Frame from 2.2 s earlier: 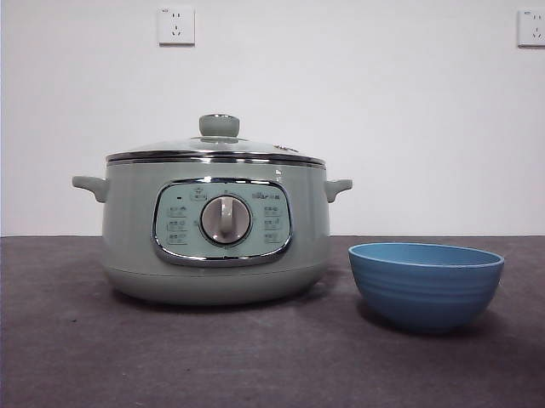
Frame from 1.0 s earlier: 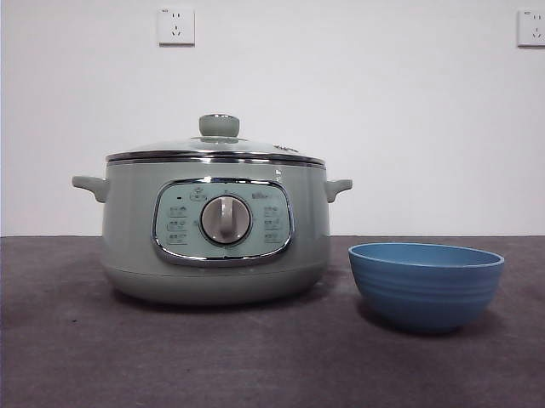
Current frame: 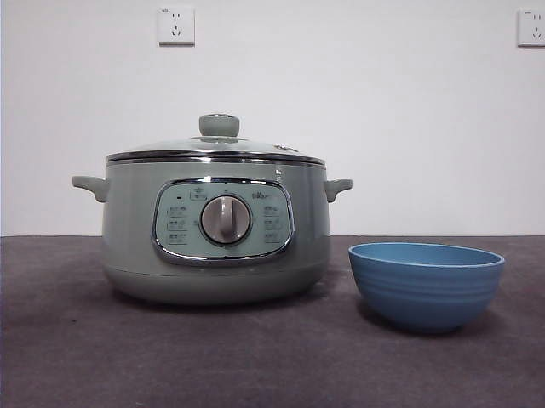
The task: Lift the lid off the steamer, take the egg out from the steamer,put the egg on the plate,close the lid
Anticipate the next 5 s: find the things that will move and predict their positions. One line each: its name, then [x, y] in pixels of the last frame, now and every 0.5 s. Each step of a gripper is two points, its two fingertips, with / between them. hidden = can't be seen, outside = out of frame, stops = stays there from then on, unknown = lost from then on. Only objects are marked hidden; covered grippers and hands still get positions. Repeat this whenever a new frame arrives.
glass lid with green knob: [216, 145] [216, 145] [216, 145] [216, 145] [216, 145] [216, 145] [216, 145] [216, 145] [198, 77] hidden hidden
left gripper: outside outside outside [147, 44]/[199, 25] [191, 99]/[242, 79] [199, 130]/[251, 121] [201, 136]/[241, 133] [203, 136]/[240, 133] [180, 55]/[221, 53] outside outside
right gripper: outside [447, 0]/[497, 21] [450, 0]/[500, 26] [450, 0]/[500, 26] [450, 0]/[500, 26] [450, 0]/[500, 26] [450, 0]/[500, 26] [450, 0]/[500, 26] [446, 0]/[496, 23] [355, 0]/[410, 22] [250, 28]/[314, 65]

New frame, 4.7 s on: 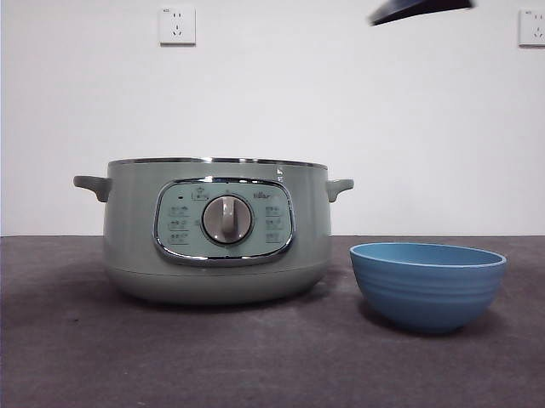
glass lid with green knob: hidden hidden hidden hidden hidden hidden hidden hidden [100, 3] [139, 19] [184, 75]
right gripper: [313, 0]/[370, 22] [211, 47]/[280, 93] [181, 176]/[260, 193] [186, 208]/[262, 218] [192, 225]/[256, 231] [213, 228]/[238, 230] [217, 224]/[243, 226] [321, 160]/[365, 150] [389, 184]/[441, 168] [401, 285]/[445, 274] [385, 275]/[446, 274]

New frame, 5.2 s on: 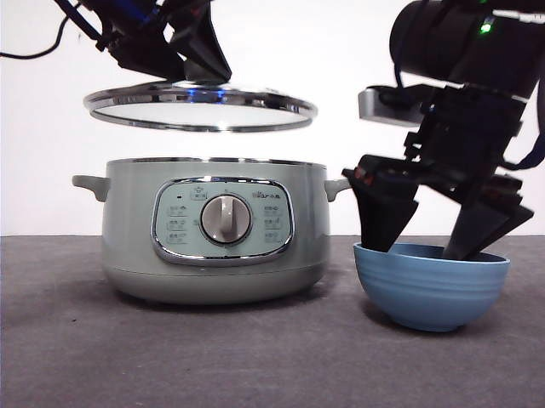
glass lid with green knob: [201, 103] [212, 139] [216, 143] stops
left gripper: [186, 80]/[227, 80] [200, 123]/[238, 123] [203, 133]/[241, 132] [202, 131]/[240, 130] [197, 109]/[246, 101] [141, 25]/[192, 14] outside outside outside outside outside
right gripper: [375, 260]/[446, 265] [415, 5]/[494, 37] outside outside outside outside outside outside outside outside outside

